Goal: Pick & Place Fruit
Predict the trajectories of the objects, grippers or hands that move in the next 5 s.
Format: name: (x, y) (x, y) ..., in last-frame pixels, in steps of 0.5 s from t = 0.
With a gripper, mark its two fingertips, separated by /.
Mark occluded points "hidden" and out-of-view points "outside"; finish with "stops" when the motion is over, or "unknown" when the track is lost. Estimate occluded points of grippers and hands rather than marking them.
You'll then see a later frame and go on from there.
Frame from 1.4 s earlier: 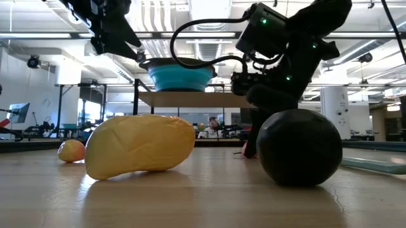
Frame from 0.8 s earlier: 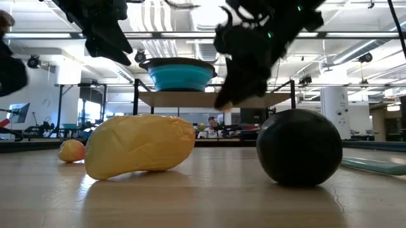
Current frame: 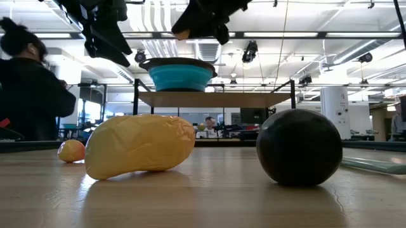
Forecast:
robot's left gripper: (128, 65)/(130, 53) (126, 66)/(128, 54) (126, 66)/(128, 54) (122, 68)/(124, 55) (120, 66)/(121, 51) (103, 75)/(103, 56) (92, 76)/(81, 54) (85, 83)/(62, 64) (80, 114)/(52, 106) (81, 145)/(63, 146) (82, 157)/(68, 163)
robot's right gripper: (174, 33)/(178, 37) (178, 32)/(182, 36) (190, 52)/(193, 55) (191, 65)/(195, 67) (189, 63)/(196, 68) (195, 43)/(203, 50) (209, 32)/(215, 38) (216, 26)/(218, 31) (217, 24)/(218, 27) stops

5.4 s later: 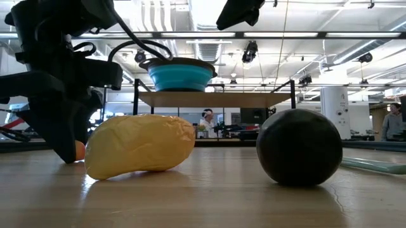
small yellow-red peach: (74, 151) (77, 132) (110, 73) (146, 29) (162, 30) hidden hidden hidden hidden hidden hidden
robot's left gripper: (80, 158)/(70, 162) (79, 145)/(73, 145) (113, 79)/(110, 74) (155, 27)/(155, 22) (166, 35)/(168, 34) (170, 64)/(173, 64) (172, 67)/(177, 68) (166, 57)/(172, 56) (156, 43)/(160, 39) (143, 40)/(145, 35) (125, 52)/(127, 44)
robot's right gripper: (218, 25)/(219, 28) (220, 21)/(220, 25) (232, 12)/(232, 14) (240, 10)/(240, 11) (235, 4)/(235, 8) (233, 4)/(233, 6) (231, 5)/(231, 6) (227, 5)/(227, 5) (237, 8)/(237, 8) (234, 18)/(234, 18) (225, 25)/(225, 25)

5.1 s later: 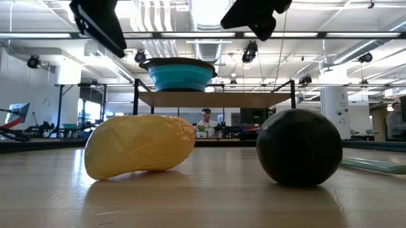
dark avocado: (299, 148) (299, 148) (299, 148) (299, 148) (299, 148) (299, 148) (299, 148) (299, 148) (298, 148) (300, 146) (273, 95)
robot's left gripper: (122, 57)/(124, 49) (116, 80)/(117, 73) (118, 94)/(119, 89) (119, 94)/(120, 89) (122, 89)/(124, 83) (122, 89)/(123, 84) (122, 89)/(123, 83) (122, 89)/(123, 83) (122, 90)/(123, 84) (121, 90)/(122, 84) (119, 91)/(119, 86)
robot's right gripper: (222, 25)/(222, 25) (227, 41)/(226, 47) (237, 10)/(230, 30) outside/(227, 5) (257, 9)/(232, 53) (310, 26)/(253, 73) (331, 82)/(261, 112) (348, 138)/(272, 152) (326, 177)/(271, 177) (313, 174)/(276, 176) (274, 107)/(254, 121)

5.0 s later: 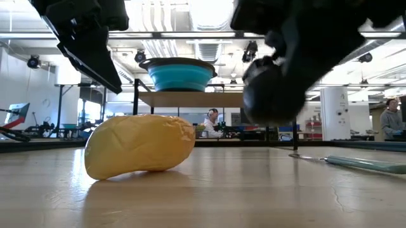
dark avocado: (273, 95) (232, 38) (213, 21) (202, 23) (195, 43) (193, 61) (192, 64) (192, 65) hidden hidden hidden
robot's left gripper: (119, 91)/(119, 86) (121, 91)/(119, 87) (136, 92)/(135, 87) (136, 98)/(136, 94) (135, 99)/(136, 95) (135, 99)/(136, 95) (135, 99)/(136, 95) (135, 99)/(136, 95) (140, 98)/(139, 95) (149, 119)/(152, 119) (155, 146)/(160, 150)
robot's right gripper: (274, 107)/(254, 121) (221, 39)/(219, 58) (199, 17)/(204, 33) (189, 22)/(197, 34) (182, 44)/(191, 53) (183, 59)/(193, 67) (181, 58)/(195, 69) (184, 46)/(198, 59) (199, 26)/(209, 37) (210, 30)/(216, 40) (217, 29)/(222, 38)

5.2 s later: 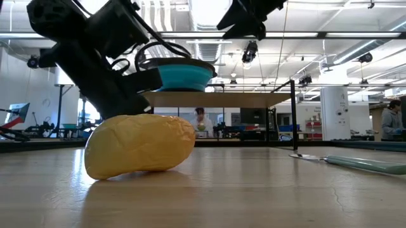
robot's left gripper: (154, 151)/(159, 156) (157, 153)/(159, 155) (182, 79)/(186, 76) (183, 25)/(187, 22) (172, 56)/(177, 55) (168, 59)/(173, 58) (166, 61)/(174, 59) (166, 53)/(177, 51) (171, 38)/(181, 35) (178, 16)/(186, 6) outside
robot's right gripper: (218, 29)/(223, 37) (219, 30)/(223, 38) (224, 26)/(226, 32) (226, 14)/(227, 19) (228, 20)/(229, 23) (231, 29)/(231, 32) (223, 10)/(224, 17) outside/(227, 11) outside/(228, 14) (229, 3)/(230, 20) (229, 4)/(230, 20)

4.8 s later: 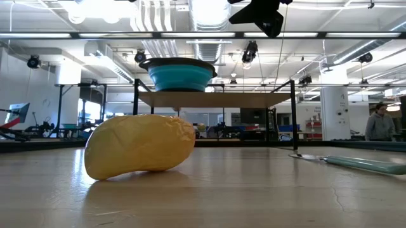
yellow mango: (139, 146) (139, 146) (139, 146) (139, 146) (139, 146) (138, 145) (132, 145) (130, 130) (148, 78) (167, 19) (169, 3)
robot's left gripper: outside outside (163, 31)/(170, 2) (157, 79)/(171, 59) (151, 106)/(168, 91) (150, 126)/(167, 115) (147, 152)/(165, 149) (143, 155)/(152, 154) (163, 96)/(173, 86) (176, 33)/(186, 22) (180, 11)/(190, 2)
robot's right gripper: (229, 3)/(230, 21) (229, 5)/(230, 18) (229, 9)/(230, 15) (231, 22)/(232, 25) (235, 14)/(236, 20) (235, 12)/(237, 21) (236, 15)/(236, 19) (236, 15)/(237, 19) (239, 6)/(240, 15) (246, 1)/(246, 9) (252, 11)/(252, 13)

